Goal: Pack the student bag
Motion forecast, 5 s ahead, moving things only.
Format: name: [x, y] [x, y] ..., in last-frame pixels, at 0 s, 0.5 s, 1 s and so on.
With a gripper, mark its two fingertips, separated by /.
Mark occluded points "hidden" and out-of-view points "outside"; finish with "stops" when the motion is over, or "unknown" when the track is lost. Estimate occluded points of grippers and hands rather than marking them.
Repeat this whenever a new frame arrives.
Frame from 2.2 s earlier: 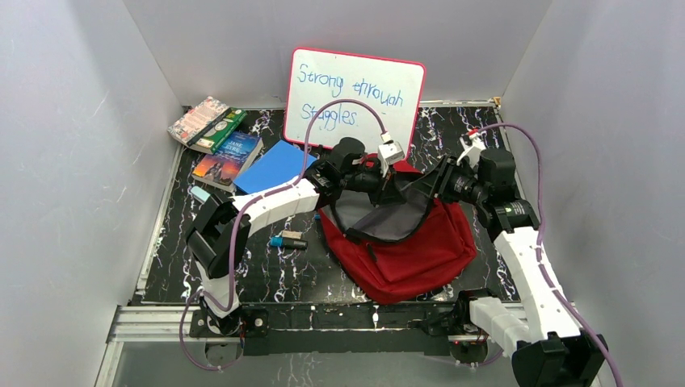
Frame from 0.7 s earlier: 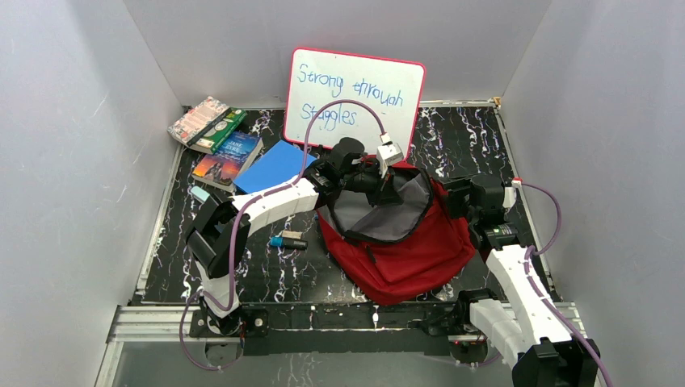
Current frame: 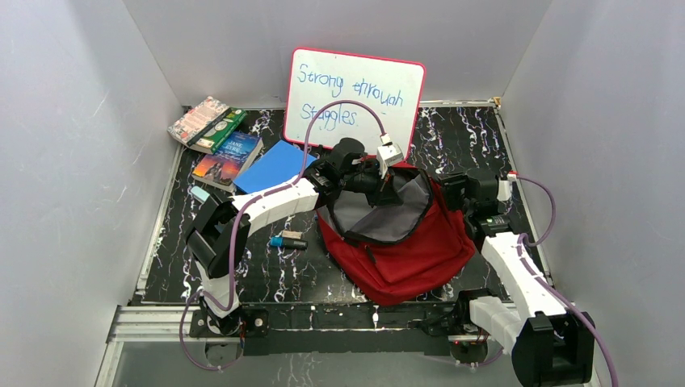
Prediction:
robot's left gripper: [403, 202]/[404, 203] [403, 202]/[403, 203] [400, 199]/[401, 200] [398, 196]/[398, 196] [396, 195]/[397, 196] [399, 194]/[400, 195] [413, 199]/[414, 200] [420, 211]/[421, 212] [421, 211]/[421, 212] [413, 205]/[417, 210] [355, 146]/[369, 159]
robot's right gripper: [441, 175]/[444, 186] [441, 178]/[441, 179] [449, 184]/[449, 184] [453, 198]/[453, 198] [458, 213]/[458, 213] [464, 196]/[464, 196] [474, 161]/[485, 171] [449, 169]/[466, 179] [430, 199]/[448, 210] [434, 202]/[434, 202] [436, 201]/[436, 201]

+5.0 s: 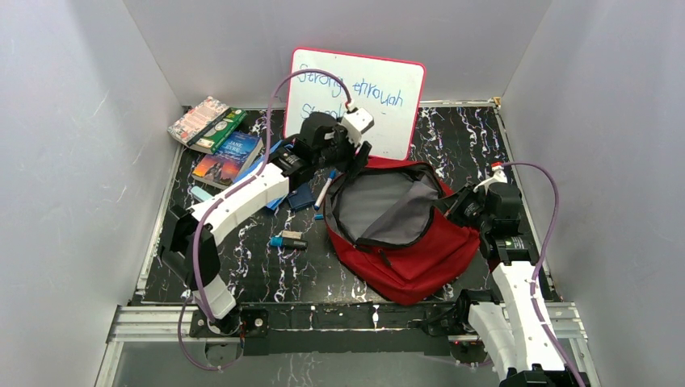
red backpack: [400, 229] [402, 226] [408, 205] [414, 175] [435, 203] [413, 211] [398, 217] [391, 220] stops
robot's left gripper: [354, 148]/[368, 162] [337, 170]/[343, 178] [353, 137]/[354, 138] [362, 126]/[363, 127] [358, 189]/[360, 190] [325, 205]/[327, 205] [309, 203]/[311, 202] [307, 205]/[317, 204] [309, 183]/[331, 184] [252, 146]/[274, 139] [223, 125]/[245, 123]
robot's right gripper: [436, 202]/[436, 202] [437, 198]/[437, 198] [467, 154]/[467, 154] [503, 138]/[503, 138] [484, 130]/[484, 130] [445, 154]/[445, 154] [434, 174]/[434, 174] [435, 191]/[440, 193] [442, 174]/[458, 178] [439, 159]/[456, 161] [428, 170]/[442, 173]

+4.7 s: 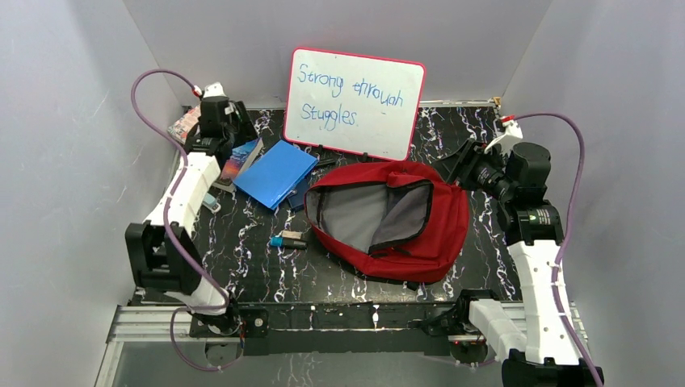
floral-cover book: [198, 120] [198, 120] [198, 120] [198, 120] [198, 120] [198, 120] [199, 120] [200, 120] [200, 123] [200, 129] [204, 134]
robot's left gripper: [230, 138]/[252, 130] [213, 125]/[235, 126] [175, 149]/[194, 135] [178, 156]/[186, 135] [184, 158]/[189, 136] [184, 158]/[189, 137] [183, 149]/[188, 128] [184, 141]/[186, 132] [185, 140]/[187, 132] [186, 147]/[188, 140] [197, 156]/[198, 149]
robot's right gripper: [434, 162]/[449, 164] [426, 174]/[440, 177] [423, 181]/[437, 185] [423, 182]/[437, 186] [422, 184]/[437, 188] [422, 185]/[436, 189] [422, 186]/[436, 190] [422, 185]/[437, 190] [422, 186]/[436, 191] [422, 186]/[437, 190] [428, 179]/[442, 184]

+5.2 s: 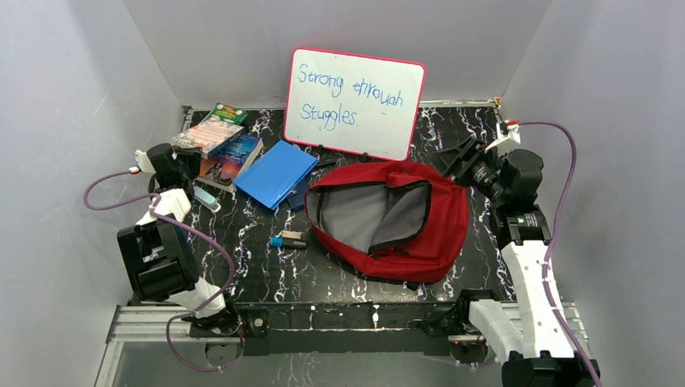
floral-cover book: [207, 137] [213, 137] [223, 140] [234, 142] [241, 145] [248, 141] [275, 125] [304, 101] [300, 108] [309, 105] [294, 111]
robot's left gripper: [199, 154]/[199, 148] [205, 156]/[205, 150] [211, 154]/[211, 148] [223, 155]/[224, 149] [229, 157]/[230, 151] [228, 152]/[231, 139] [227, 109]/[227, 85] [265, 118]/[262, 92] [278, 120]/[274, 94] [279, 126]/[275, 99] [279, 127]/[276, 100]
robot's right gripper: [428, 153]/[442, 158] [321, 145]/[333, 136] [269, 176]/[272, 152] [248, 168]/[249, 145] [254, 165]/[255, 149] [258, 148]/[259, 143] [291, 135]/[292, 130] [317, 117]/[320, 112] [308, 128]/[310, 122] [317, 117]/[320, 112] [302, 126]/[304, 120]

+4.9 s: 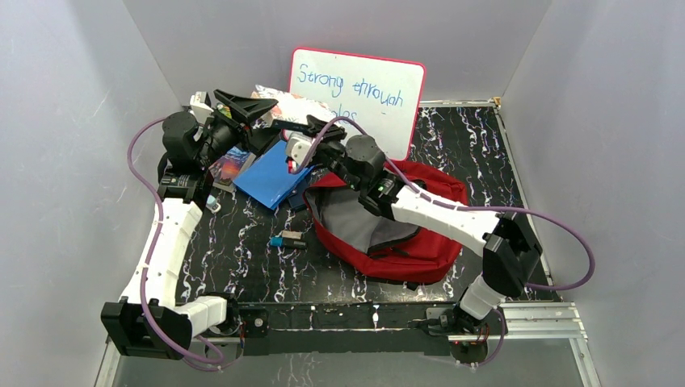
floral-cover book: [293, 110] [301, 120] [303, 121] [304, 121] [305, 122] [308, 127] [308, 135] [307, 141] [309, 147] [313, 153] [317, 164]
robot's left gripper: [279, 127]/[276, 100] [282, 132]/[279, 105] [283, 132]/[281, 115] [282, 127]/[282, 121] [285, 130]/[286, 123] [287, 132]/[287, 126] [288, 138]/[290, 134] [289, 144]/[292, 140] [293, 150]/[295, 147] [297, 157]/[300, 153] [298, 169]/[301, 166]
robot's right gripper: [304, 123]/[306, 117] [305, 133]/[306, 128] [306, 130]/[307, 126] [308, 129]/[308, 125] [309, 130]/[309, 126] [312, 135]/[312, 130] [352, 150]/[368, 134] [414, 162]/[436, 161] [414, 199]/[436, 198] [408, 211]/[436, 210] [398, 208]/[424, 205]

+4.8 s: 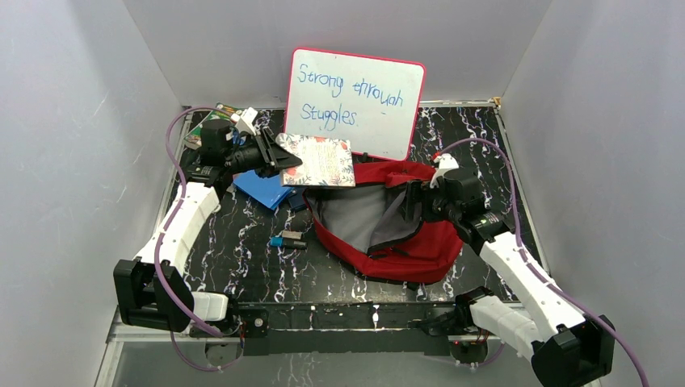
floral-cover book: [316, 161] [318, 170] [321, 178] [325, 186] [338, 195] [347, 197] [355, 197] [363, 198] [369, 201] [375, 204] [380, 206]
robot's left gripper: [298, 164]/[301, 161] [300, 174]/[303, 171] [303, 178]/[307, 176] [309, 184]/[313, 183] [321, 193]/[324, 192] [331, 193]/[335, 192] [345, 193]/[348, 192] [357, 199]/[360, 197] [368, 204]/[371, 203] [376, 211]/[379, 209] [378, 211]/[381, 209]
robot's right gripper: [399, 208]/[425, 205] [394, 212]/[415, 208] [406, 206]/[406, 206] [410, 191]/[410, 191] [407, 190]/[407, 190] [402, 180]/[402, 180] [400, 176]/[400, 176] stops

